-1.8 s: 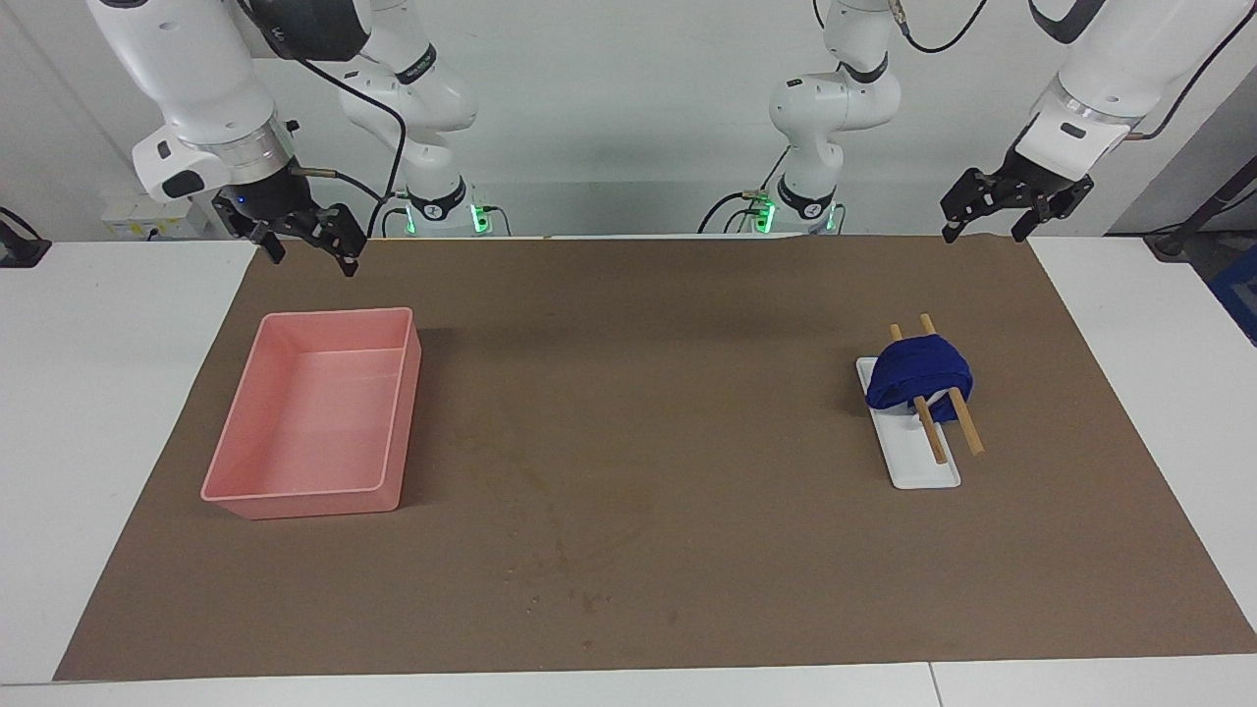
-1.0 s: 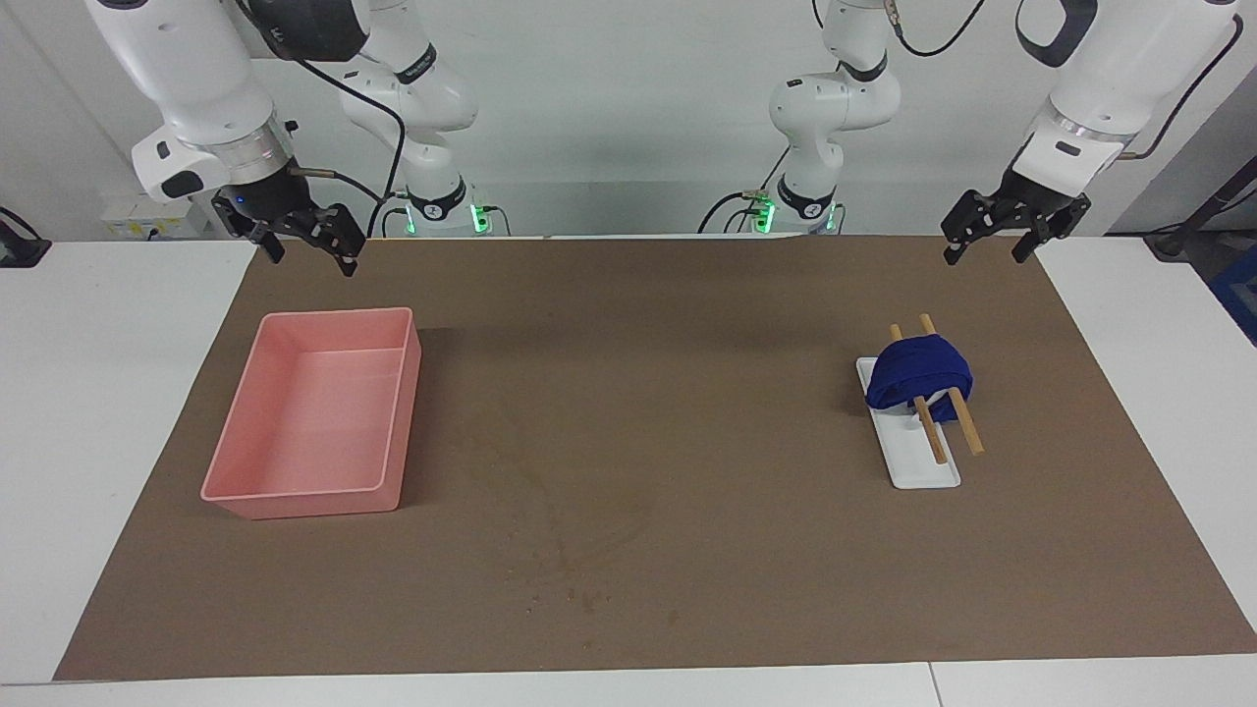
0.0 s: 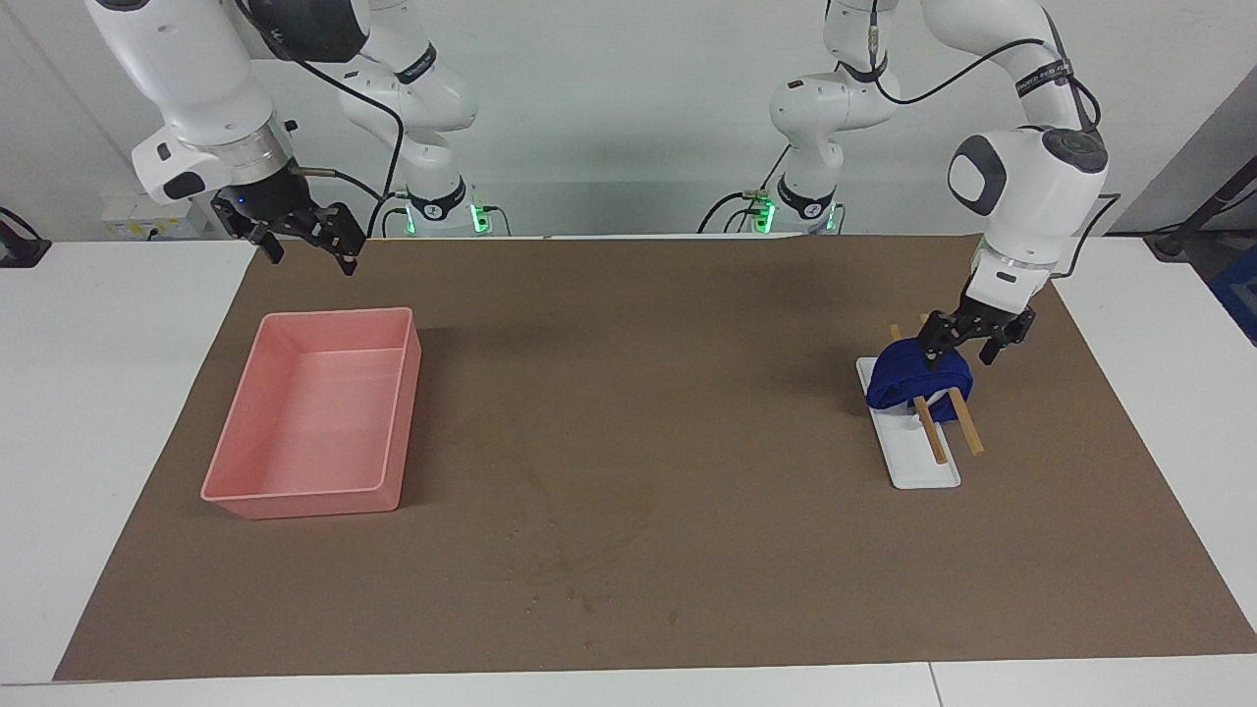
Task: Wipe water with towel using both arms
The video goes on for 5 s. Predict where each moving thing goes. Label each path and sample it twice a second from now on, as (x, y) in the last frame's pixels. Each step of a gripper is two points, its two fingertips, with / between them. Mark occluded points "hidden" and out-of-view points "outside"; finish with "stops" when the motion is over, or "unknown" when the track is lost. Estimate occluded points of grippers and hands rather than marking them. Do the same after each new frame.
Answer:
blue towel: (919, 375) (919, 375) (919, 377) (927, 355) (855, 334) (784, 321) (732, 321) (697, 320) (659, 316) (644, 314) (641, 314)
robot's left gripper: (934, 371)/(985, 364) (938, 376)/(969, 372) (950, 373)/(967, 371) (956, 348)/(967, 345) (883, 322)/(887, 315) (812, 307)/(808, 297) (766, 302)/(760, 291) (723, 296)/(715, 285) (691, 287)/(683, 277) (677, 287)/(669, 277) (673, 283)/(666, 273)
robot's right gripper: (280, 258)/(349, 269) (276, 258)/(344, 269) (275, 257)/(343, 269) (275, 257)/(343, 268) (314, 256)/(382, 264) (429, 247)/(482, 264) (545, 241)/(570, 272) (611, 260)/(627, 300) (651, 282)/(669, 321) (663, 294)/(677, 320) (665, 305)/(670, 313)

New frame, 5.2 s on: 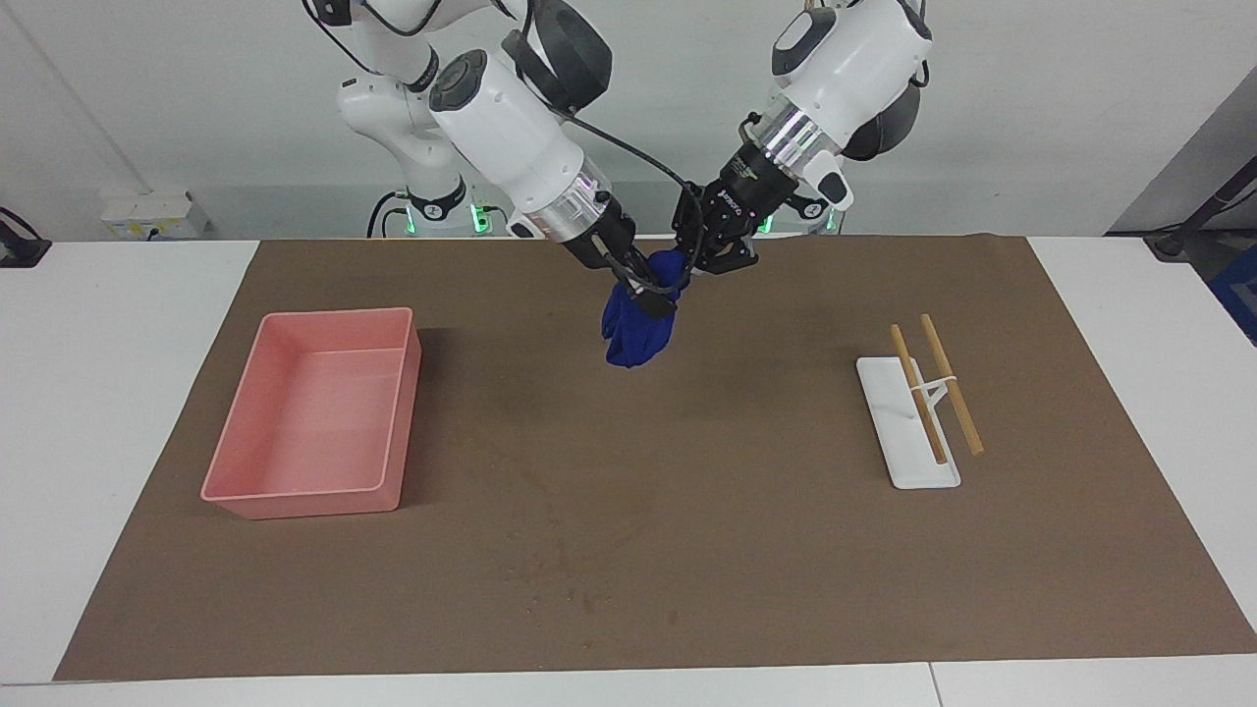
blue towel: (640, 314) (574, 354) (510, 391) (476, 406) (450, 416) (445, 423) (449, 437) (506, 463) (533, 489) (500, 431) (411, 360)
robot's left gripper: (680, 288)/(664, 267) (719, 308)/(693, 267) (817, 320)/(832, 290) (907, 277)/(967, 265) (915, 285)/(981, 281) (918, 283)/(983, 278) (924, 278)/(987, 274) (930, 257)/(994, 254) stops
robot's right gripper: (657, 305)/(662, 313) (627, 320)/(633, 327) (527, 384)/(536, 388) (472, 402)/(482, 407) (454, 406)/(463, 411) (458, 415)/(467, 420) (477, 442)/(484, 445) (533, 460)/(539, 463) (559, 495)/(566, 498) (540, 450)/(548, 453) (427, 346)/(435, 349)

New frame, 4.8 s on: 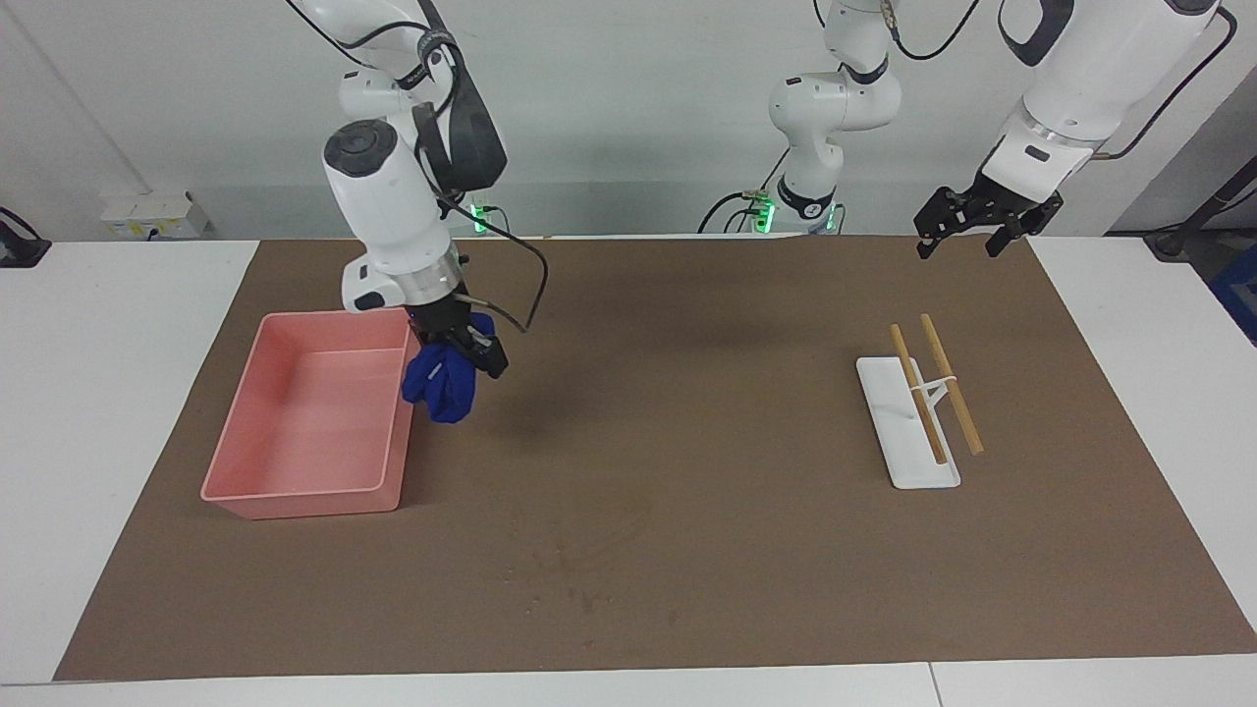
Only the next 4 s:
blue towel: (446, 373) (353, 340) (352, 344) (369, 355) stops
robot's right gripper: (473, 376)/(481, 379) (375, 332)/(383, 335) (370, 335)/(377, 337) (358, 326)/(391, 338) (320, 292)/(376, 307) (278, 258)/(348, 266) (276, 250)/(349, 258) (268, 239)/(339, 248) (273, 239)/(343, 247)

